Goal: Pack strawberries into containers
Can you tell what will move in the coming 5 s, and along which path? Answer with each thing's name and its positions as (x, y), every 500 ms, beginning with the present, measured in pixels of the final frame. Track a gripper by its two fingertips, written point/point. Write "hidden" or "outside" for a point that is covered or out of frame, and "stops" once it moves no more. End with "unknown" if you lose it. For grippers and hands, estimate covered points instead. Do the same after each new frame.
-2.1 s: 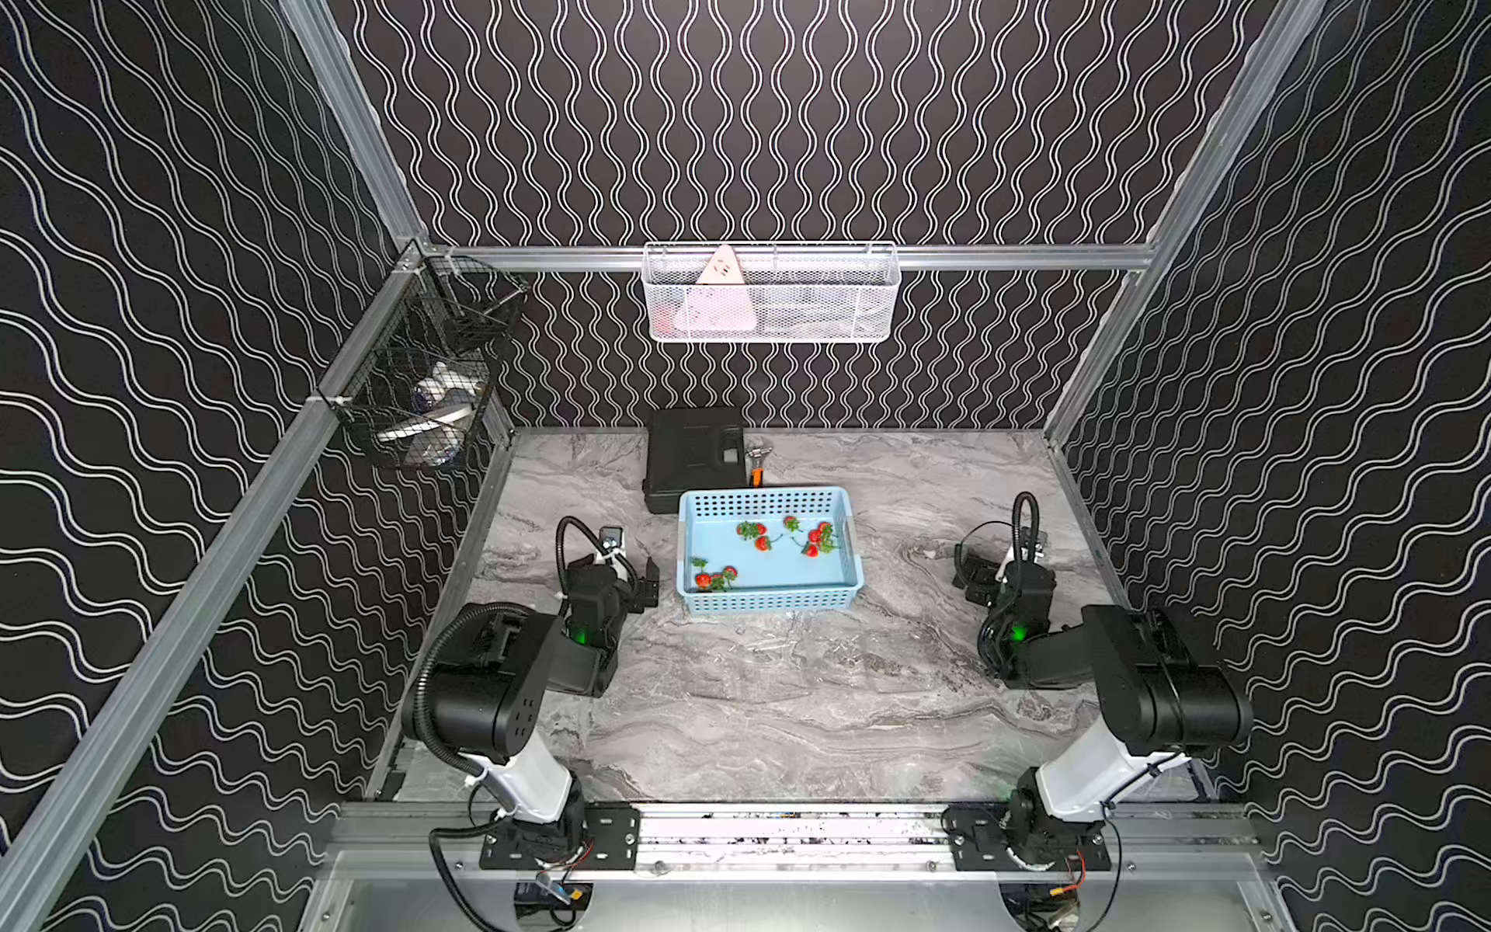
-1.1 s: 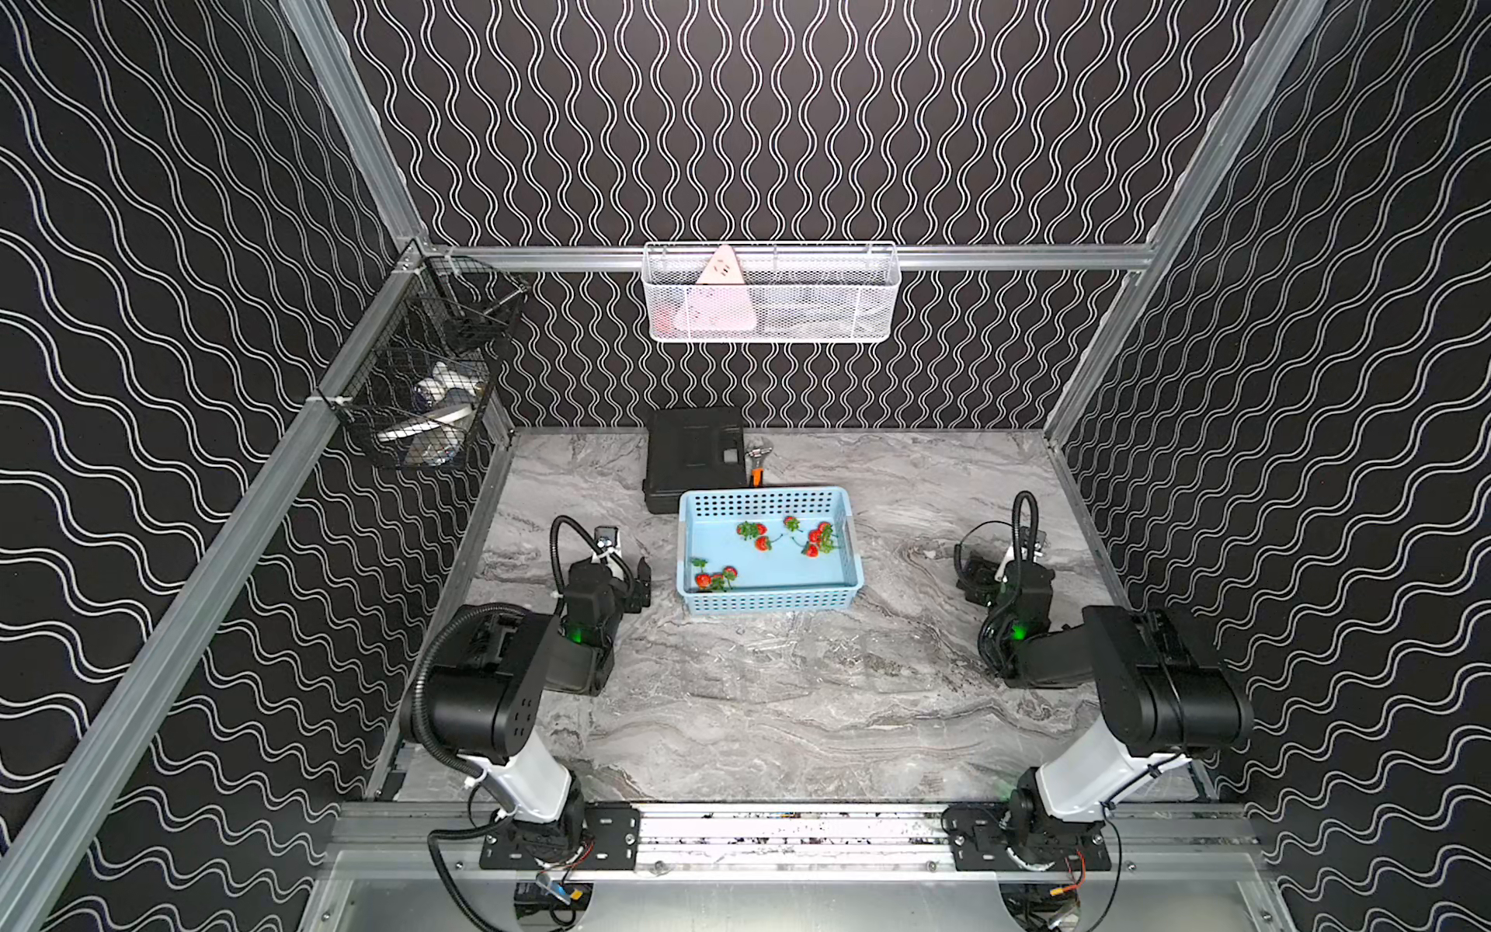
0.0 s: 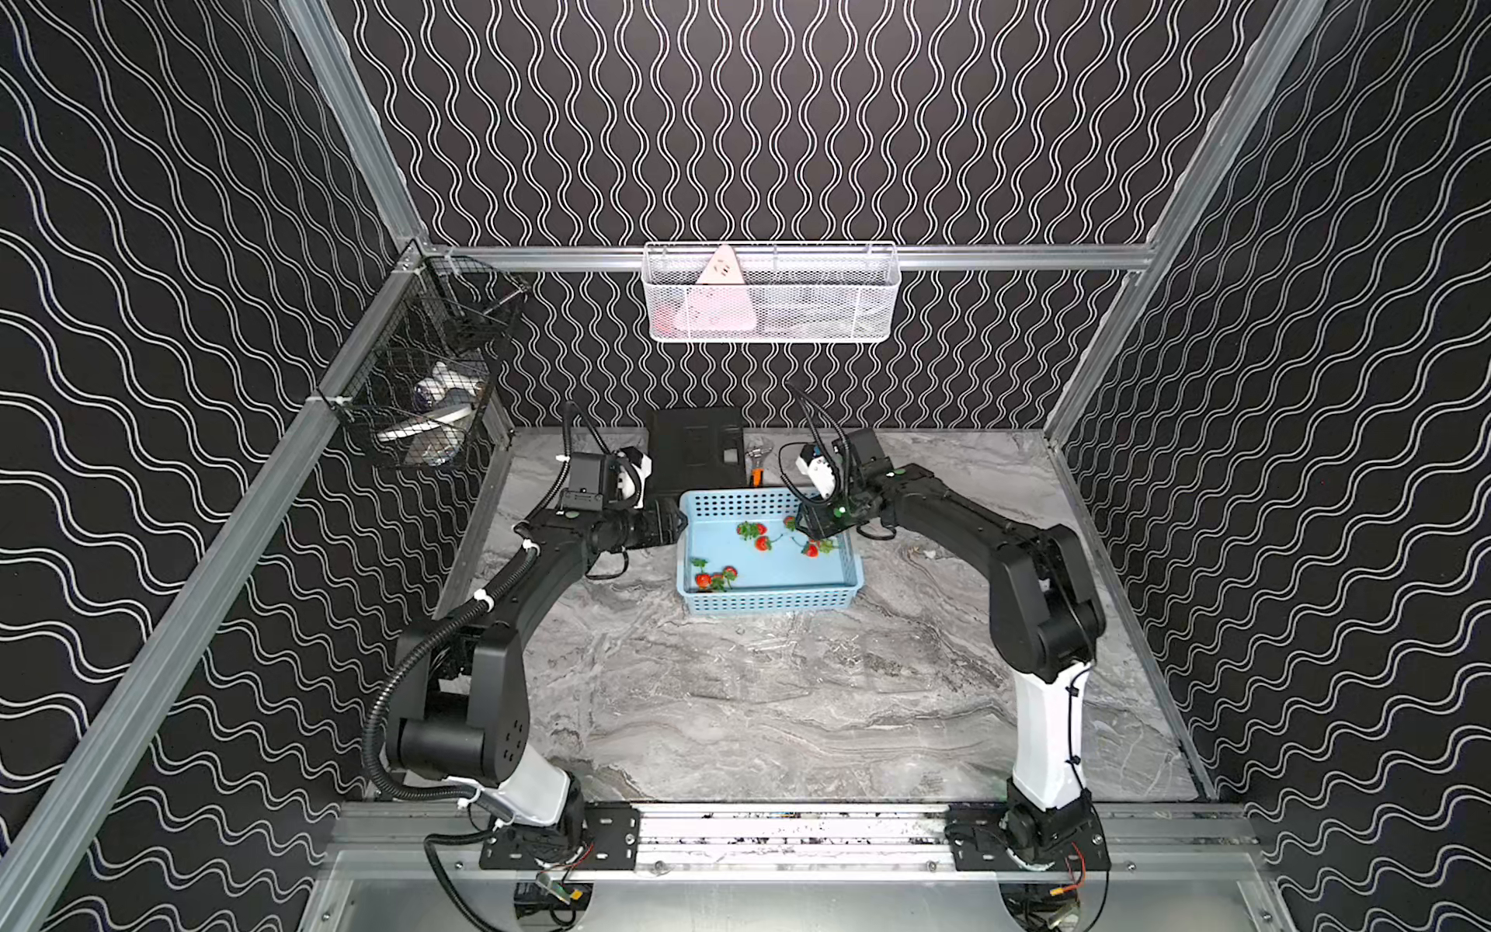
red strawberry: (764, 543) (764, 543) (764, 543) (768, 539) (800, 545) (841, 568) (843, 600) (844, 632) (846, 662) stops
robot's right gripper: (794, 525)/(818, 515) (775, 536)/(793, 527) (770, 540)/(782, 534) (768, 537)/(768, 537) (776, 509)/(777, 509) (854, 576)/(854, 576) (854, 643)/(854, 643) (836, 614)/(855, 609) (808, 525)/(825, 515) (794, 534)/(808, 526) (796, 530)/(797, 529)

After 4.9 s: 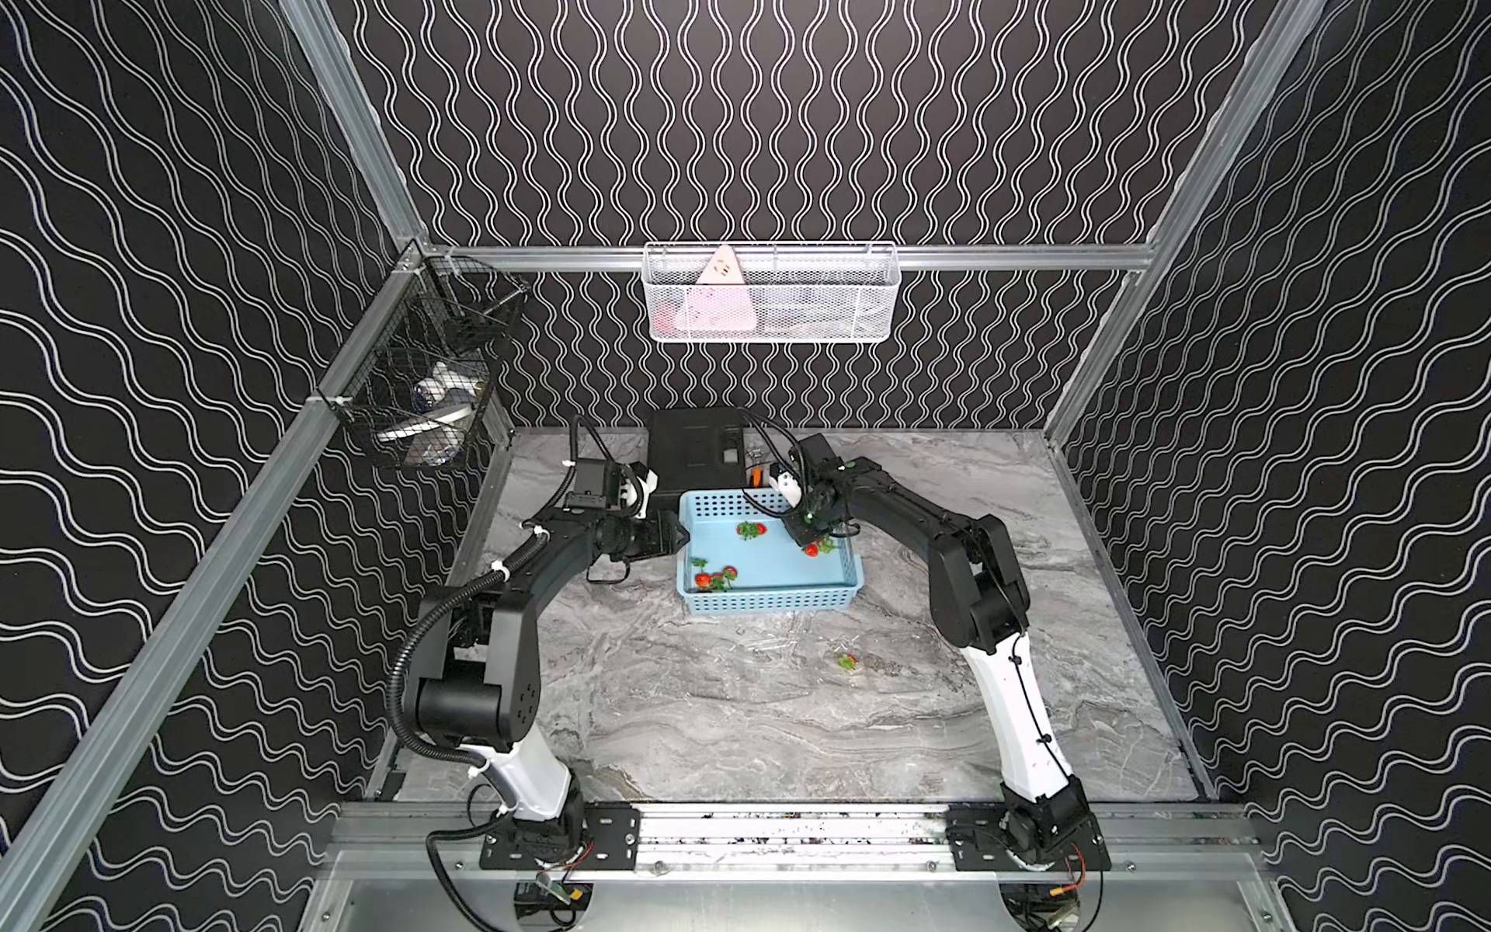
red strawberry: (811, 550) (808, 538) (797, 550) (797, 550) (798, 549) (805, 548) (821, 552) (857, 661) (851, 675) stops
robot's right gripper: (795, 533)/(800, 530) (794, 514)/(794, 514) (788, 531)/(797, 526) (783, 537)/(796, 530) (778, 540)/(787, 534) (783, 532)/(784, 532) (813, 530)/(813, 530) (848, 645)/(848, 644) (820, 636)/(838, 633) (817, 536)/(835, 530) (803, 524)/(816, 516)

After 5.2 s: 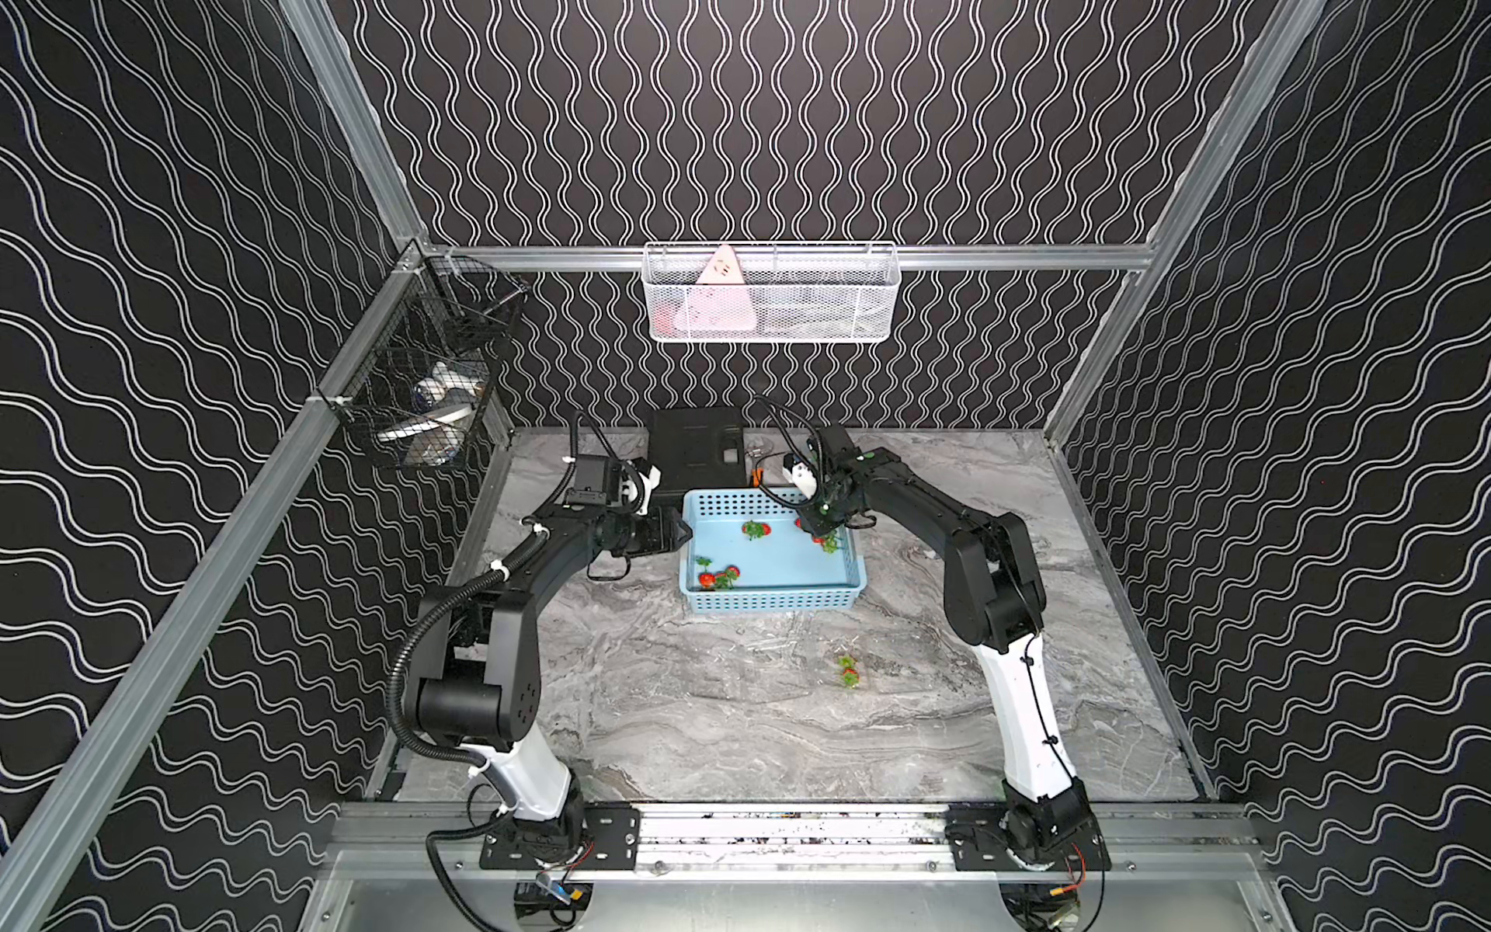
red strawberry: (804, 527) (803, 513) (807, 515) (841, 606) hidden (836, 669) stops
red strawberry: (750, 529) (750, 529) (750, 529) (750, 529) (750, 529) (750, 529) hidden hidden hidden (760, 515) (812, 591)
robot's right gripper: (804, 527)/(815, 521) (809, 531)/(811, 530) (815, 514)/(815, 514) (854, 637)/(854, 636) (836, 666)/(842, 665) (805, 579)/(824, 572) (756, 534)/(773, 529) (744, 533)/(756, 530) (749, 529)/(752, 528) (755, 509)/(756, 509) (831, 575)/(831, 574)

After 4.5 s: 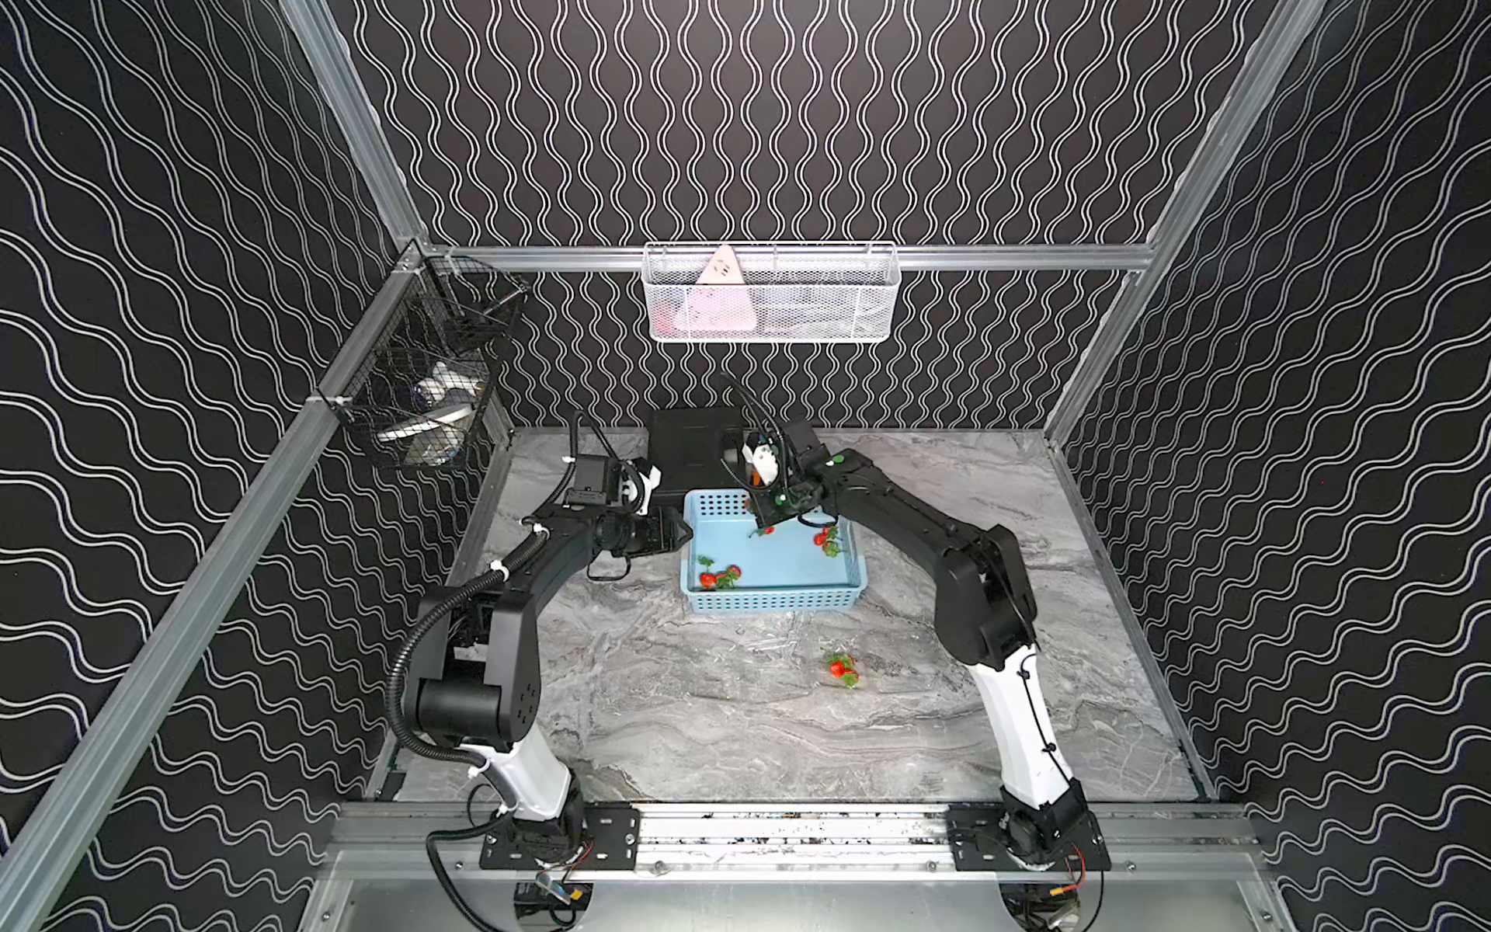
red strawberry: (760, 515) (812, 591) (838, 637) stops
robot's right gripper: (755, 509)/(756, 509) (831, 575)/(831, 574) (840, 642)/(841, 642) (823, 629)/(838, 624) (767, 553)/(787, 546) (749, 538)/(773, 530) (753, 527)/(776, 520) (760, 529)/(779, 523) (764, 528)/(772, 525) (794, 512)/(803, 508) (840, 632)/(850, 630)

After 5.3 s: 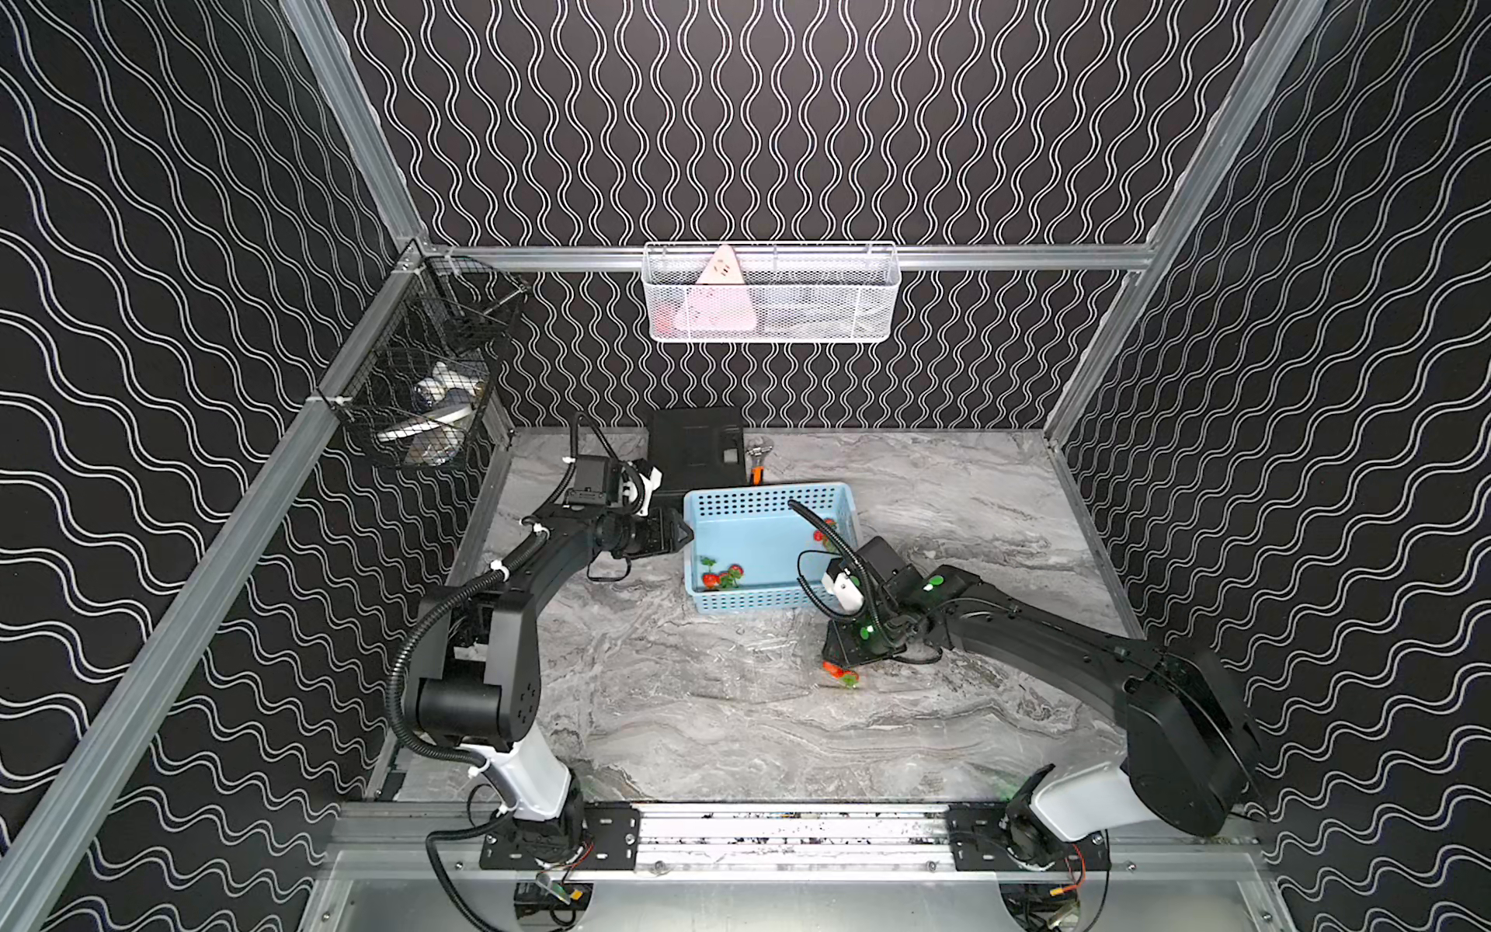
robot's right gripper: (825, 656)/(842, 652) (786, 577)/(811, 568) (739, 554)/(761, 544) (723, 570)/(745, 560) (744, 564)/(756, 558) (752, 545)/(773, 536) (733, 581)/(755, 567) (744, 582)/(757, 572) (755, 548)/(763, 542) (743, 572)/(761, 559) (750, 575)/(758, 569)

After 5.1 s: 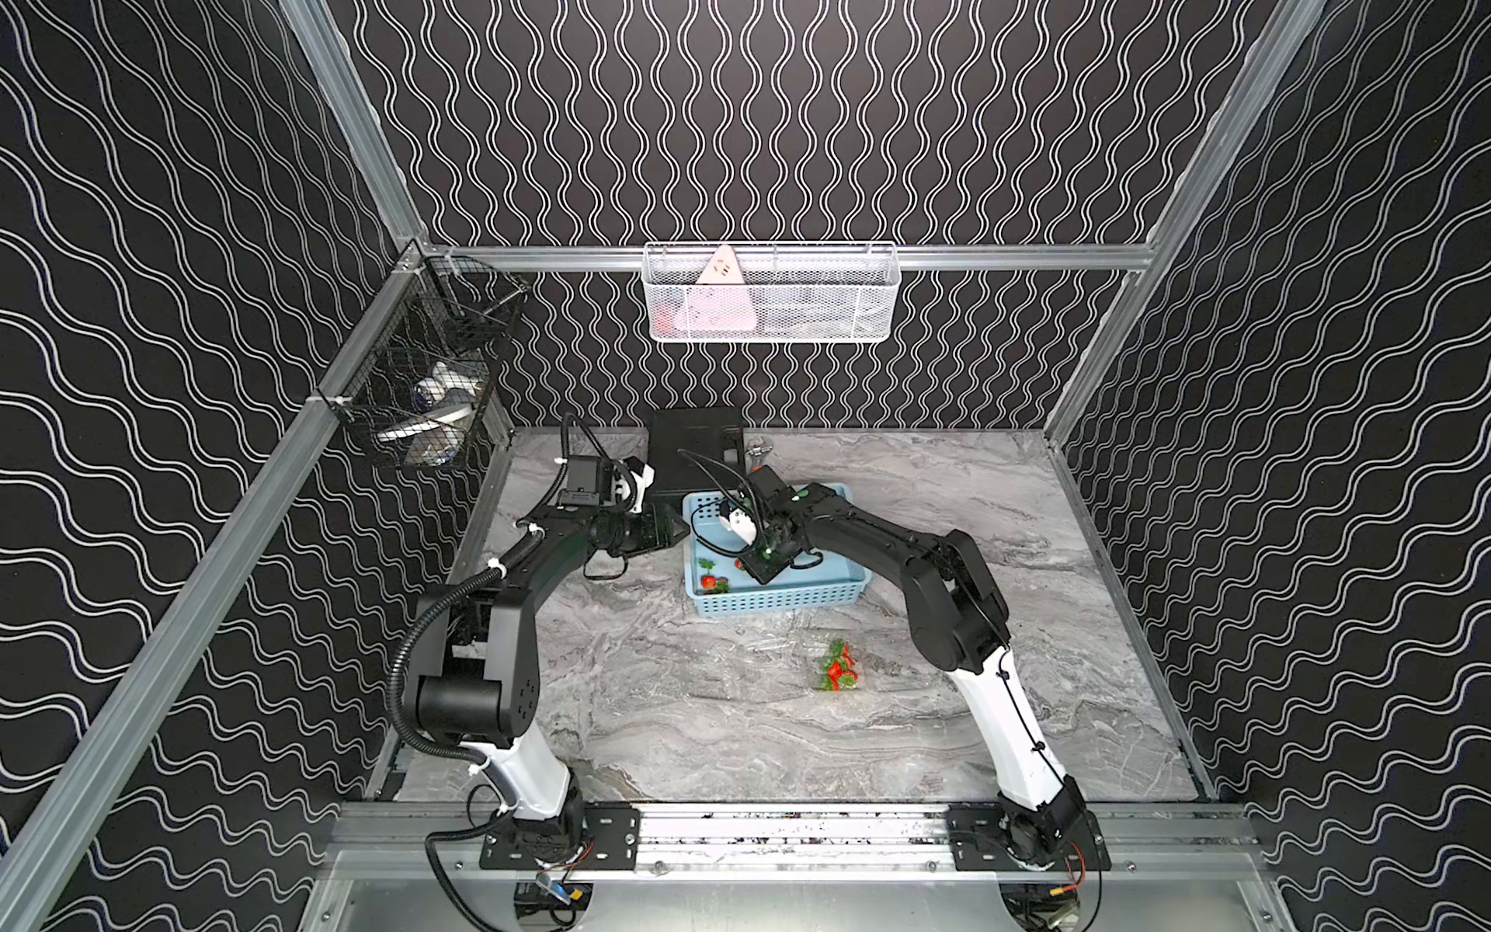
red strawberry: (741, 564) hidden (811, 578) (824, 646) (827, 652) (827, 652) (827, 653) (827, 654) (830, 655) stops
robot's left gripper: (665, 535)/(688, 529) (664, 535)/(688, 529) (658, 524)/(683, 518) (687, 531)/(714, 533) (727, 626)/(755, 634) (772, 675)/(799, 687) (786, 678)/(812, 689) (799, 675)/(824, 685) (808, 677)/(832, 687) stops
robot's right gripper: (751, 574)/(757, 569) (759, 552)/(759, 551) (819, 597)/(820, 597) (830, 660)/(833, 659) (843, 643)/(866, 637) (935, 630)/(960, 646) (918, 646)/(939, 665) (914, 633)/(932, 650) (916, 616)/(933, 632) (900, 610)/(915, 624) (933, 632)/(955, 653)

